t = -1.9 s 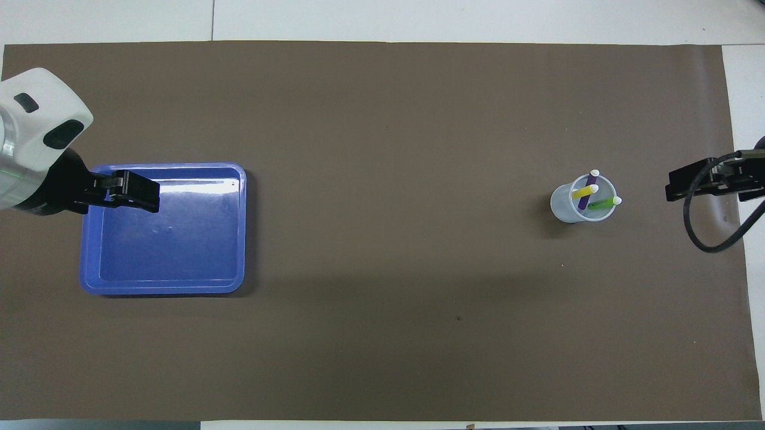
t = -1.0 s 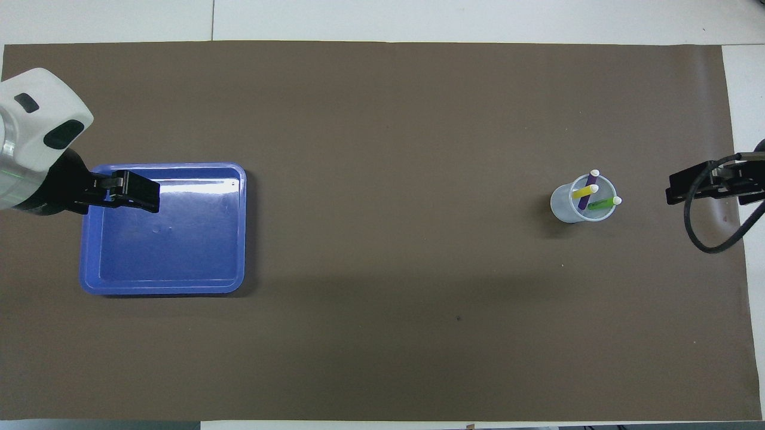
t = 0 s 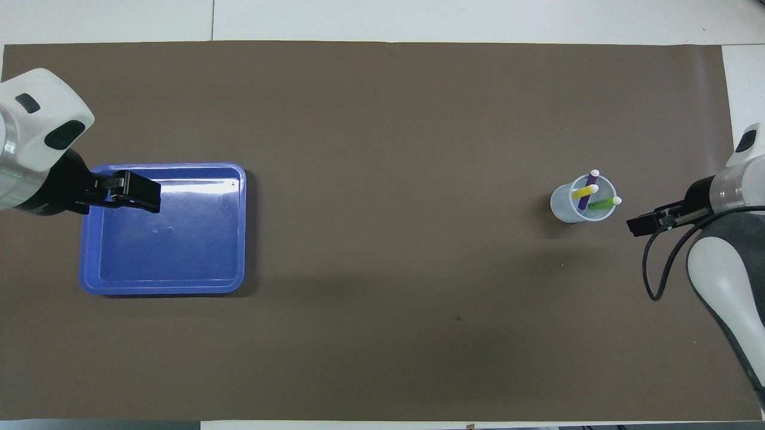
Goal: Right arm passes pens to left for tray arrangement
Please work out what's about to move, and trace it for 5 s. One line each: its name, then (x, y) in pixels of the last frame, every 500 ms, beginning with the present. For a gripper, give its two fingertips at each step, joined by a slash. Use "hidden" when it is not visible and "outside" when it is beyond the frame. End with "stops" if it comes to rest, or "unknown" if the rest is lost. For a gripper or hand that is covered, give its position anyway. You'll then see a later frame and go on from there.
green pen: (595, 205) (595, 205) (595, 205) (595, 205) (595, 205) (595, 203) (602, 195) (623, 197) (549, 188) (473, 178) (398, 189)
yellow pen: (581, 193) (581, 193) (581, 193) (581, 193) (581, 193) (578, 194) (578, 204) (592, 207) (592, 207) hidden hidden
robot's left gripper: (152, 204)/(85, 206) (152, 204)/(86, 206) (152, 204)/(86, 206) (151, 204)/(85, 206) (153, 204)/(86, 206) (155, 205)/(89, 207) (155, 205)/(88, 207) (168, 206)/(105, 212) (230, 205)/(183, 243) (261, 182)/(239, 244) (291, 189)/(296, 261)
robot's right gripper: (673, 200)/(628, 220) (653, 194)/(612, 217) (641, 193)/(603, 214) (635, 193)/(602, 211) (624, 196)/(609, 204) (615, 196)/(608, 199) (636, 193)/(628, 196) (661, 193)/(652, 195) (587, 191)/(579, 188) (486, 177)/(480, 170) (401, 205)/(396, 195)

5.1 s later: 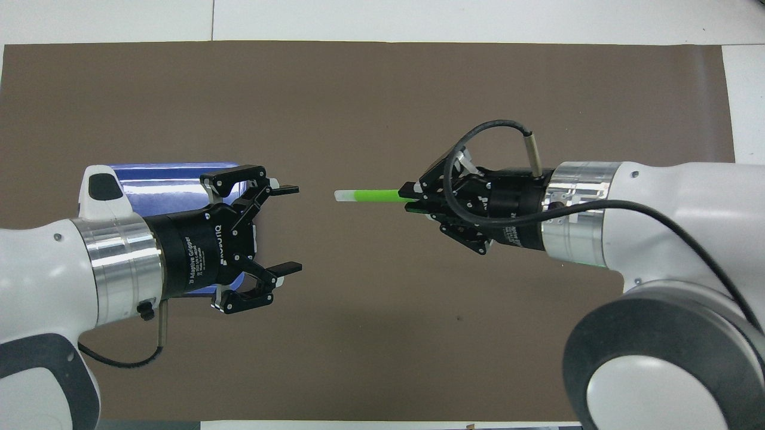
green pen: (377, 196) (333, 229) (319, 241) (315, 246) (313, 247) (313, 247) (313, 247) (314, 241) (310, 236) (285, 226) (243, 234)
robot's left gripper: (297, 193)/(307, 264) (297, 218)/(317, 286) (280, 208)/(304, 273) (283, 208)/(307, 272) (288, 211)/(307, 262) (292, 216)/(307, 254) (295, 219)/(307, 250) (298, 230)/(303, 243) (294, 227)/(299, 240) (266, 212)/(271, 224) (223, 219)/(222, 231)
robot's right gripper: (384, 217)/(378, 206) (354, 243)/(348, 232) (345, 250)/(339, 239) (342, 253)/(336, 242) (342, 253)/(336, 242) (342, 253)/(336, 242) (342, 253)/(336, 242) (342, 246)/(336, 236) (359, 250)/(341, 223) (480, 225)/(436, 186) (607, 197)/(555, 176)

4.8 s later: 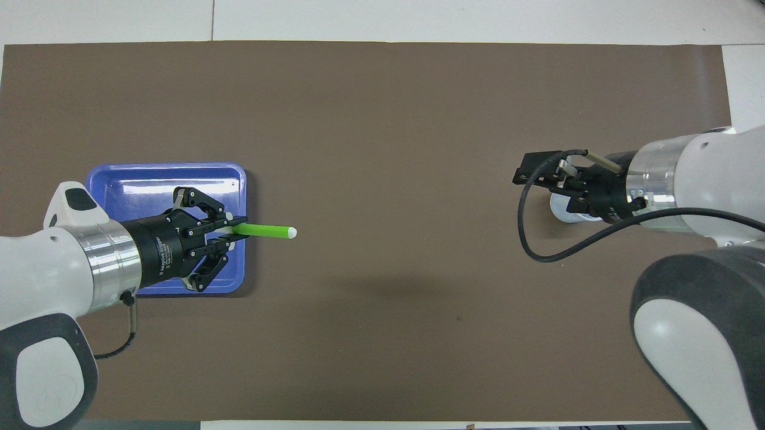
green pen: (258, 231) (220, 240) (197, 235) (174, 231) (185, 227) (193, 225) (203, 224) stops
robot's left gripper: (241, 217)/(242, 230) (205, 224)/(201, 233) (187, 216)/(179, 221) (174, 213)/(166, 215) (194, 210)/(185, 212) (200, 208)/(192, 209) (210, 205)/(177, 210) (209, 205)/(177, 210) (207, 208)/(172, 214) (196, 203)/(156, 221) (196, 194)/(160, 231)
robot's right gripper: (568, 203)/(519, 176) (649, 196)/(591, 182) (708, 189)/(643, 179) (729, 192)/(661, 183) (735, 186)/(665, 180) (734, 185)/(664, 181) (740, 174)/(674, 176) (696, 186)/(641, 189) (651, 177)/(603, 183) (629, 172)/(591, 178) (614, 175)/(596, 177)

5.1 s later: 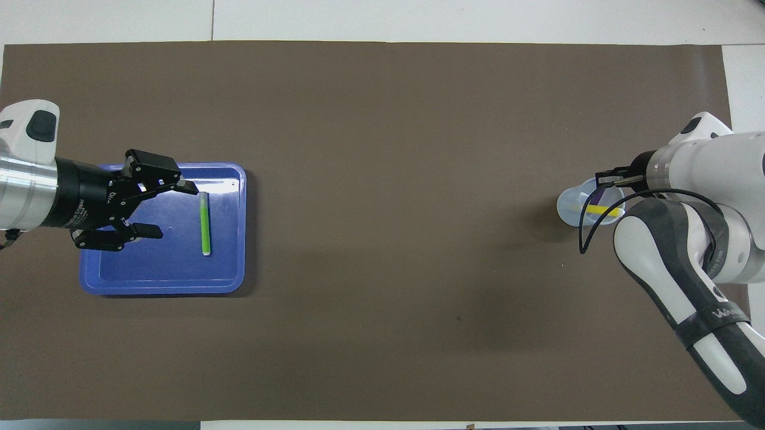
purple pen: (594, 198) (603, 198) (629, 206) (597, 206) (466, 190) (377, 201) (354, 212) (326, 237) (319, 250) stops
yellow pen: (599, 210) (595, 195) (613, 203) hidden (610, 201) hidden hidden (610, 201) stops
robot's left gripper: (191, 188)/(158, 229) (178, 187)/(159, 237) (184, 185)/(173, 242) (201, 184)/(204, 249) (234, 190)/(250, 257) (298, 218)/(315, 284) (302, 226)/(318, 288) (303, 216)/(324, 275) (302, 218)/(320, 275) (302, 228)/(316, 280) (301, 233)/(315, 281)
robot's right gripper: (609, 174)/(600, 176) (616, 168)/(607, 170) (659, 179)/(648, 180) (621, 178)/(611, 176) (502, 172)/(496, 164) (413, 193)/(409, 181) (385, 213)/(381, 202) (360, 235)/(355, 224) (348, 247)/(342, 235) stops

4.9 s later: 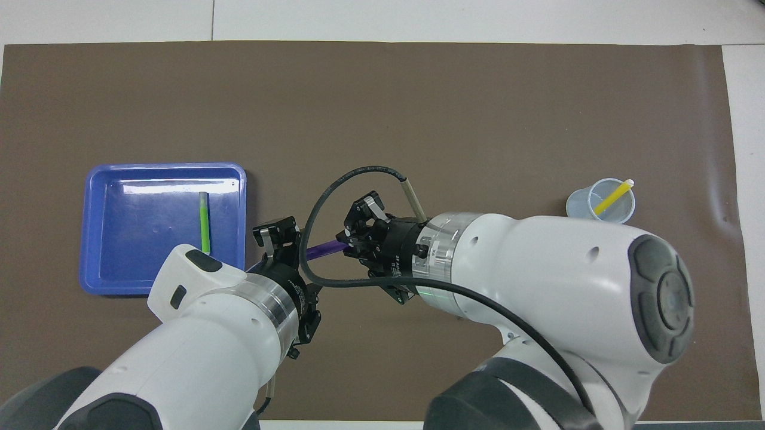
purple pen: (318, 252) (318, 252) (318, 252) (318, 251) (316, 250) (309, 248) (268, 239) (232, 267) (177, 269) (156, 253) (156, 234)
robot's left gripper: (301, 232)/(315, 282) (293, 230)/(307, 277) (292, 232)/(304, 272) (297, 246)/(301, 259) (296, 246)/(300, 258) (292, 243)/(296, 255) (251, 223)/(251, 235) (231, 248)/(224, 256) (177, 260)/(167, 262) (159, 234)/(149, 234) (160, 219)/(152, 219)
robot's right gripper: (348, 247)/(342, 235) (348, 247)/(343, 236) (348, 247)/(343, 236) (348, 247)/(343, 236) (349, 248)/(343, 235) (448, 228)/(415, 180) (571, 200)/(524, 173) (640, 191)/(590, 188) (662, 185)/(620, 195) (655, 171)/(617, 176) (643, 175)/(606, 178)

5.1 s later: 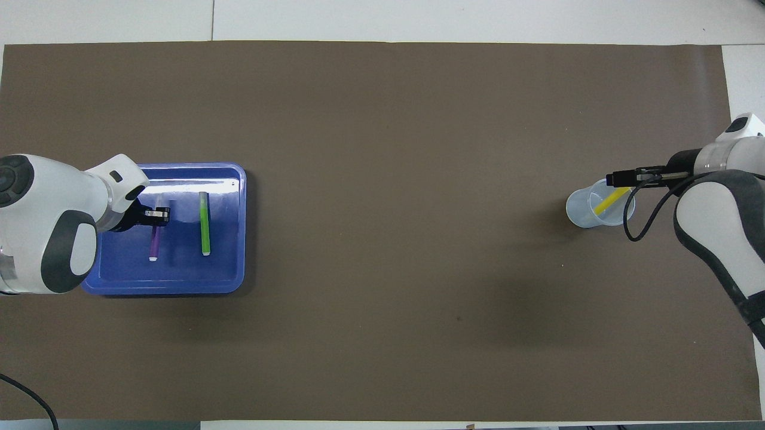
yellow pen: (610, 201) (607, 201) (605, 202) (607, 201) (608, 201) (609, 202) (612, 203) (600, 209) (527, 210) (441, 205) (339, 216)
translucent plastic cup: (600, 203) (600, 203) (600, 203) (600, 203) (600, 203) (600, 205) (603, 212) (594, 217) (594, 217) (594, 217) hidden
robot's left gripper: (162, 220)/(154, 219) (172, 219)/(140, 219) (176, 219)/(133, 218) (164, 217)/(119, 217) (177, 214)/(124, 221) (207, 242)/(150, 268) (224, 249)/(172, 286) (224, 248)/(172, 286) (224, 248)/(172, 286) (225, 241)/(181, 290) (234, 196)/(236, 266)
robot's right gripper: (638, 178)/(609, 179) (632, 181)/(614, 182) (630, 186)/(613, 187) (631, 180)/(617, 181) (629, 181)/(615, 182) (626, 181)/(618, 181) (630, 174)/(621, 174) (639, 180)/(630, 179) (552, 188)/(544, 182) (460, 187)/(454, 178) (387, 211)/(383, 199)

